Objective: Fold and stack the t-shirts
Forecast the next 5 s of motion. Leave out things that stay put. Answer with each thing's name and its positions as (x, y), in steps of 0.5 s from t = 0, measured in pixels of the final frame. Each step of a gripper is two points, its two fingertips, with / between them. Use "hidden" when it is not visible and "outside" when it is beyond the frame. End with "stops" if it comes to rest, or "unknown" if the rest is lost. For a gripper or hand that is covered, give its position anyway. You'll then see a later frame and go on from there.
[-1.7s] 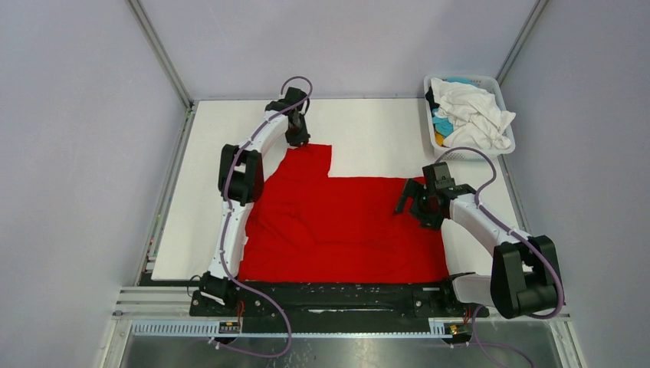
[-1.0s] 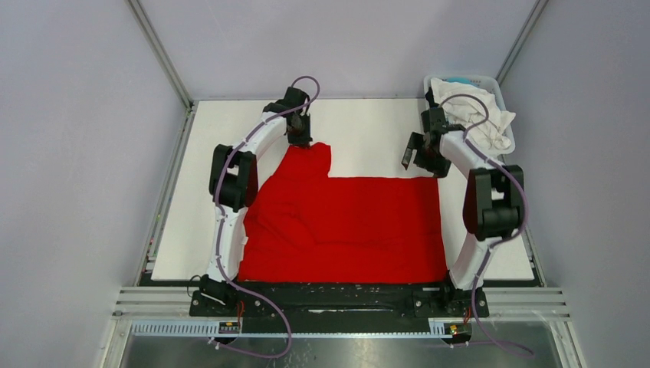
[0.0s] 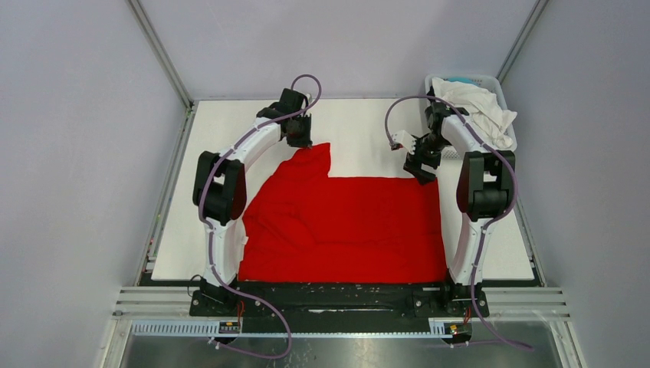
red t-shirt: (341, 225) (341, 225) (341, 224) (341, 224) (343, 228) (343, 238) (344, 241) (343, 243) (345, 244) stops
robot's left gripper: (310, 147)/(311, 147) (308, 148)/(308, 148) (306, 149)/(307, 149) (305, 153)/(306, 153) (304, 177)/(305, 178) (293, 202)/(293, 202) (281, 225)/(281, 225) (278, 258)/(280, 258) (270, 256)/(298, 251) (291, 242)/(318, 240) (301, 255)/(327, 259)
robot's right gripper: (421, 184)/(424, 164) (426, 185)/(427, 172) (425, 187)/(425, 180) (425, 183)/(425, 183) (425, 190)/(425, 190) (434, 212)/(434, 212) (434, 220)/(434, 220) (438, 226)/(435, 223) (439, 226)/(419, 203) (409, 129)/(441, 115) (414, 177)/(444, 182)

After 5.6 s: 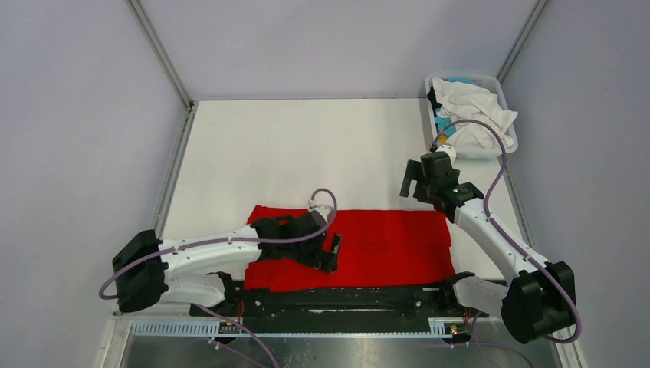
red t-shirt: (348, 249) (350, 246) (351, 209) (349, 196) (351, 193) (351, 193) (351, 193) (351, 193) (351, 196) (349, 203) (349, 189)
robot's left gripper: (309, 259)/(336, 268) (294, 227)/(319, 217) (330, 159)/(350, 146) (358, 136)/(371, 120) (363, 129)/(377, 116) (324, 151)/(348, 148) (298, 261)/(322, 261) (313, 269)/(320, 269) (314, 273)/(314, 273) (317, 276)/(318, 276) (323, 229)/(323, 229)
robot's right gripper: (405, 188)/(434, 194) (385, 227)/(410, 233) (353, 224)/(374, 230) (339, 236)/(360, 238) (352, 221)/(376, 224) (380, 220)/(403, 226) (375, 262)/(398, 263) (375, 268)/(386, 269) (385, 275)/(385, 275) (381, 272)/(381, 272) (376, 230)/(376, 230)

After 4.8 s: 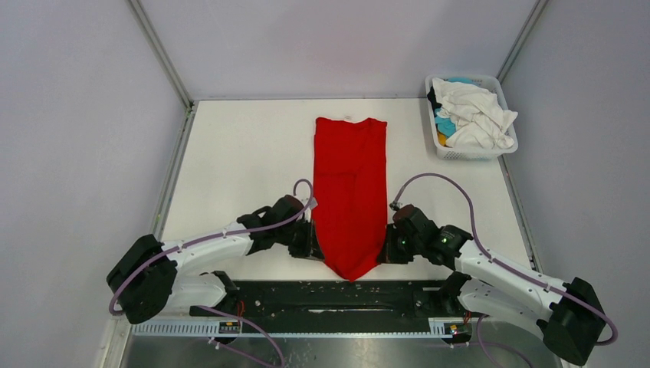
red t-shirt: (349, 194) (349, 182) (349, 173) (349, 172) (349, 172) (349, 172) (349, 174) (350, 191) (350, 210) (349, 197) (349, 187)
robot's left gripper: (324, 258)/(324, 258) (325, 208)/(325, 208) (322, 182)/(323, 181) (314, 178)/(326, 174) (297, 216)/(316, 210) (312, 222)/(318, 219) (319, 219)/(320, 219) (315, 238)/(316, 238) (310, 261)/(311, 261) (308, 227)/(309, 227) (308, 180)/(309, 180)
robot's right gripper: (377, 260)/(377, 260) (377, 212)/(377, 212) (379, 186)/(379, 186) (372, 172)/(390, 181) (380, 203)/(401, 214) (376, 216)/(388, 223) (379, 219)/(382, 221) (379, 236)/(379, 236) (386, 268)/(386, 268) (381, 242)/(381, 242) (387, 197)/(387, 197)

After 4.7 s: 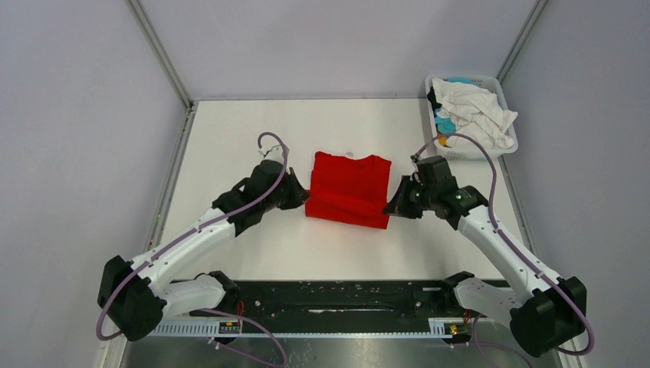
red t-shirt: (348, 190) (350, 185) (351, 180) (353, 178) (352, 179) (313, 168) (255, 146) (237, 141) (230, 139) (225, 139) (223, 139)
robot's left gripper: (307, 195)/(308, 194) (313, 160)/(314, 159) (313, 145)/(321, 142) (304, 162)/(326, 157) (327, 173)/(328, 173) (286, 157)/(287, 157) (227, 133)/(228, 133) (204, 129)/(205, 129) (198, 128)/(199, 128) (188, 129)/(214, 130) (241, 125)/(270, 119)
robot's right gripper: (385, 211)/(385, 211) (389, 178)/(389, 178) (384, 159)/(390, 164) (389, 152)/(408, 167) (394, 162)/(415, 176) (401, 161)/(424, 174) (408, 159)/(431, 172) (410, 158)/(433, 171) (412, 158)/(435, 172) (412, 159)/(435, 172) (409, 168)/(433, 181)

